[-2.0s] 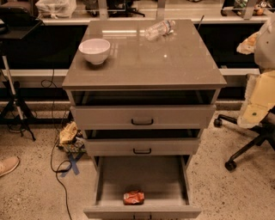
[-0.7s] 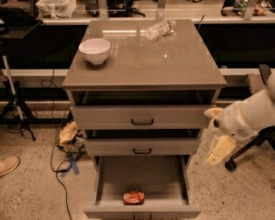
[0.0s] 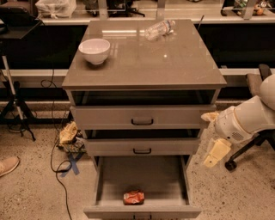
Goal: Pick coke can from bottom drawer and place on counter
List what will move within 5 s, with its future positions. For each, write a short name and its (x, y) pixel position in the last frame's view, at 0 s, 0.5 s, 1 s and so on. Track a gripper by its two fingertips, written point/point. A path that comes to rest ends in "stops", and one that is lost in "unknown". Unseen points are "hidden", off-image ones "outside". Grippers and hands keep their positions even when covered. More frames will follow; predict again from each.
robot gripper: (202, 116)/(206, 166) (195, 133)/(199, 177) (185, 149)/(187, 189) (177, 159)/(178, 197) (176, 162)/(177, 200) (170, 163)/(174, 201) (167, 163)/(173, 201) (160, 167)/(168, 203) (152, 168)/(160, 204) (146, 169)/(153, 206) (142, 168)/(147, 205)

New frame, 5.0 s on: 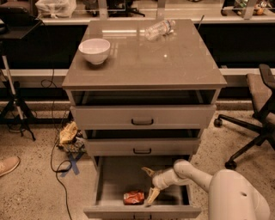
red coke can: (134, 198) (134, 198) (133, 197) (133, 197) (132, 197) (130, 196) (128, 196) (133, 193) (143, 187) (151, 185) (158, 183)
robot gripper: (142, 168)/(147, 205) (137, 166)/(143, 201) (134, 167)/(140, 201) (133, 171)/(139, 202) (132, 174)/(137, 203) (130, 180)/(135, 202) (129, 185)/(133, 200) (134, 182)/(138, 198) (144, 175)/(149, 193) (154, 173)/(158, 192) (162, 171)/(165, 191)

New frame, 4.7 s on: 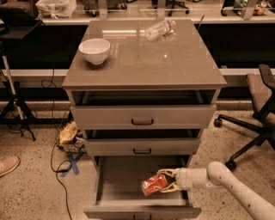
red coke can: (154, 184) (160, 183) (166, 181) (170, 177) (173, 172) (180, 148) (185, 127) (180, 102) (182, 83) (183, 70) (182, 59)
robot gripper: (157, 172)/(161, 191) (164, 170)/(167, 191) (171, 167)/(173, 190) (175, 163)/(176, 186) (178, 158)/(180, 183) (188, 134)/(186, 160) (194, 113)/(190, 141) (190, 89)/(185, 116) (193, 72)/(186, 97) (195, 60)/(186, 84) (193, 50)/(184, 74)

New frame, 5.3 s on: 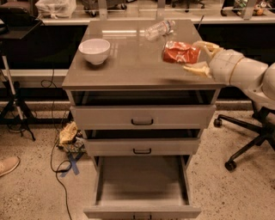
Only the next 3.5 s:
red coke can: (181, 52) (177, 52) (173, 51) (169, 51) (169, 52) (169, 54) (169, 58) (169, 58)
robot gripper: (192, 44)/(183, 67) (188, 43)/(179, 64) (184, 42)/(175, 61) (180, 41)/(172, 59) (179, 42)/(171, 59) (181, 40)/(171, 61) (187, 34)/(171, 68) (196, 29)/(177, 68)

